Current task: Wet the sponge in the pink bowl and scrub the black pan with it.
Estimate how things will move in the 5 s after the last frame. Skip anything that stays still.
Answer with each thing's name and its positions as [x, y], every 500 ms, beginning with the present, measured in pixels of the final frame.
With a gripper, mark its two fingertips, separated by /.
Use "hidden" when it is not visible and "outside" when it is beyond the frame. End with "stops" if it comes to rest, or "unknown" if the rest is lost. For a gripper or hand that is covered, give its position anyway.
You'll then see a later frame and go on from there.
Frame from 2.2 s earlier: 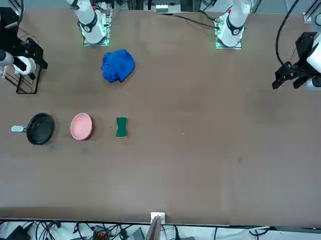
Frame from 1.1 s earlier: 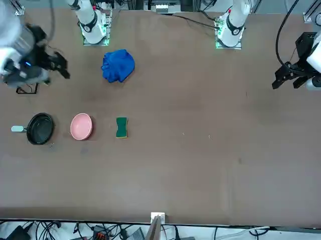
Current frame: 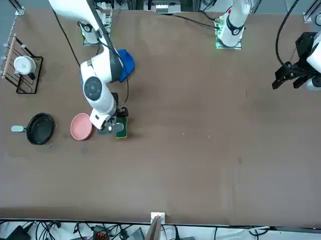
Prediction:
green and yellow sponge: [121, 127] [121, 127] [121, 127] [117, 128] [106, 128] [85, 127] [80, 127] [81, 127] [81, 127] [69, 125] [48, 122]
left gripper: [127, 117]/[113, 119] [128, 124]/[115, 126] [125, 127]/[118, 127] [120, 128]/[114, 128] [109, 127]/[103, 127] [88, 125]/[82, 126] [83, 125]/[77, 126] [84, 126]/[78, 126] [84, 125]/[78, 126] [72, 123]/[66, 124] [51, 119]/[45, 121]

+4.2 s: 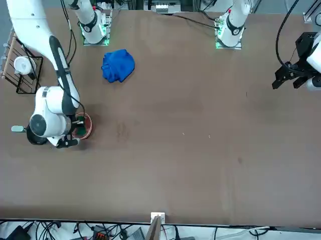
green and yellow sponge: [80, 126] [59, 124] [37, 121] [37, 125] [37, 129] [40, 135] [43, 131] [41, 127] [35, 129] [37, 134] [42, 131]
left gripper: [83, 125]/[77, 125] [61, 121]/[56, 122] [40, 118]/[34, 119] [39, 122]/[34, 124] [40, 126]/[34, 128] [43, 132]/[38, 134] [46, 129]/[40, 130] [44, 124]/[38, 125] [37, 126]/[32, 127] [40, 131]/[34, 133] [44, 129]/[39, 130]

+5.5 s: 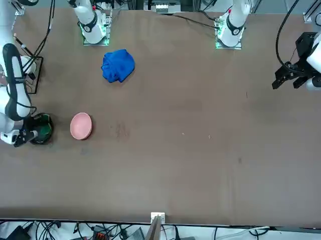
green and yellow sponge: [43, 126] [32, 127] [34, 135] [41, 136] [43, 132] [38, 127] [36, 133] [40, 139] [44, 142] [61, 138] [88, 130]
left gripper: [46, 124]/[40, 125] [35, 123]/[29, 125] [37, 132]/[31, 134] [44, 134]/[38, 135] [46, 129]/[40, 131] [41, 125]/[35, 126] [38, 131]/[33, 132] [43, 136]/[37, 138] [47, 138]/[41, 140] [63, 134]/[57, 136] [90, 127]/[84, 129]

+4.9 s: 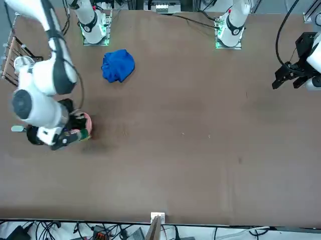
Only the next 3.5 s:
green and yellow sponge: [83, 131] [102, 125] [114, 127] [122, 128] stops
left gripper: [85, 128]/[79, 130] [105, 124]/[99, 125] [117, 125]/[111, 126] [125, 126]/[119, 127] [128, 127]/[119, 128] [130, 127]/[116, 127] [102, 119]/[84, 121] [87, 115]/[68, 118]

